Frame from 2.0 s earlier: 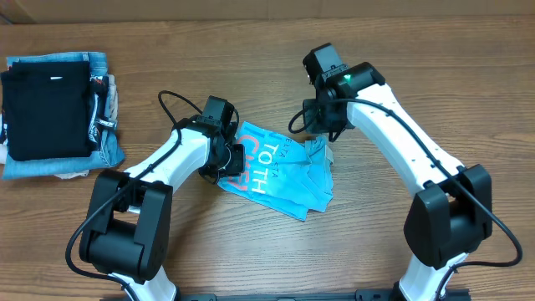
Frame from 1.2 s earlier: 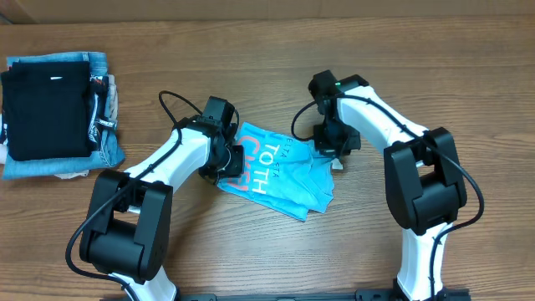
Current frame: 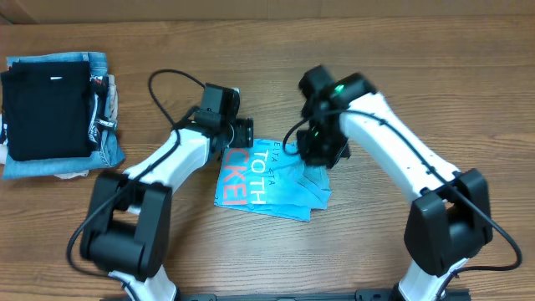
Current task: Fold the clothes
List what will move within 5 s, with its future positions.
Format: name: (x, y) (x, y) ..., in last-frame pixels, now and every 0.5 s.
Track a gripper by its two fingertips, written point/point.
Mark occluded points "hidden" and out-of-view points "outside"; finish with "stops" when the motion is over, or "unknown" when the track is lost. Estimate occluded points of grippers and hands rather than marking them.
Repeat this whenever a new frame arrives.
light blue printed T-shirt: (273, 177) (271, 182) (273, 179) (274, 176) (275, 179) (276, 183) (257, 169) (168, 114) (89, 82) (60, 78) (54, 87)
robot's left gripper: (226, 134)/(251, 134) (218, 165)/(236, 166) (213, 195)/(230, 194) (214, 151)/(249, 148) (245, 139)/(273, 138) (272, 155)/(279, 155) (257, 144)/(258, 144) (155, 78)/(156, 78) (68, 54)/(69, 53) (13, 56)/(16, 55) outside
robot's right gripper: (307, 167)/(313, 167) (305, 198)/(311, 197) (318, 154)/(326, 153) (330, 139)/(342, 137) (335, 140)/(348, 138) (336, 141)/(348, 140) (341, 133)/(354, 131) (356, 123)/(370, 123) stops

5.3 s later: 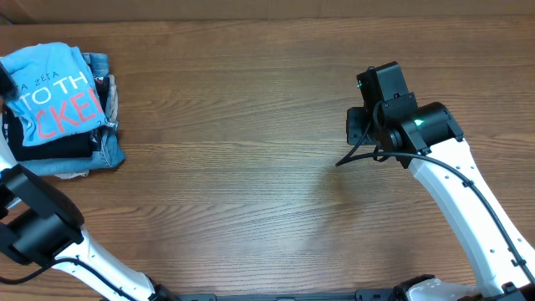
light blue printed T-shirt: (51, 92) (51, 92) (51, 92) (51, 91) (51, 90) (50, 88) (45, 89) (41, 87) (46, 90) stops
robot's left gripper: outside outside outside/(6, 61) (6, 94)/(29, 79) outside/(23, 61) outside/(20, 69) outside/(10, 81) outside outside/(25, 25) outside/(20, 34) outside/(22, 84)
robot's right gripper: (356, 125)/(372, 124) (356, 126)/(372, 125) (357, 130)/(373, 129) (357, 130)/(373, 129) (357, 130)/(373, 129) (357, 130)/(373, 129) (355, 130)/(375, 129) (351, 125)/(376, 125) (338, 118)/(380, 117) (339, 119)/(380, 118) (340, 122)/(381, 121)

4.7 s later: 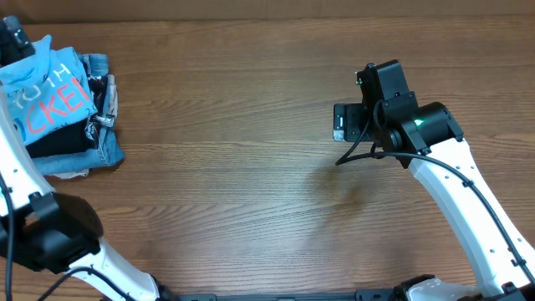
robot's left gripper: outside/(12, 44) (5, 104)/(34, 88) outside/(19, 70) outside/(17, 70) outside/(30, 65) (21, 69)/(46, 64) (15, 73)/(36, 69) (19, 72)/(31, 69) (24, 69)/(24, 69) (6, 49)/(6, 49) (16, 82)/(31, 78)

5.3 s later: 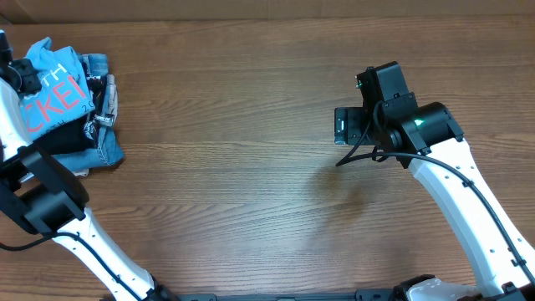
robot's left gripper: (3, 85)/(30, 78) outside/(11, 55) outside/(45, 50) (133, 94)/(179, 93) (136, 121)/(188, 123) (111, 186)/(169, 188) (114, 218)/(170, 220) stops
robot's right gripper: (341, 125)/(382, 124) (339, 124)/(383, 123) (330, 101)/(374, 101) (382, 104)/(427, 112) (406, 132)/(457, 140) (402, 186)/(451, 194) (401, 191)/(450, 198) (417, 183)/(468, 189) (386, 166)/(432, 160) (377, 172)/(420, 166) (377, 171)/(420, 166)

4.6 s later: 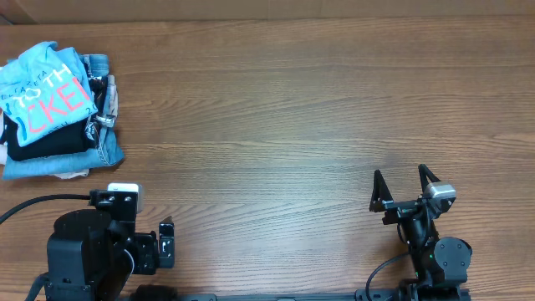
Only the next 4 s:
robot's left gripper: (115, 219)/(170, 221) (115, 219)/(170, 221) (114, 212)/(170, 212) (134, 177)/(182, 177) (144, 177)/(188, 177) stops

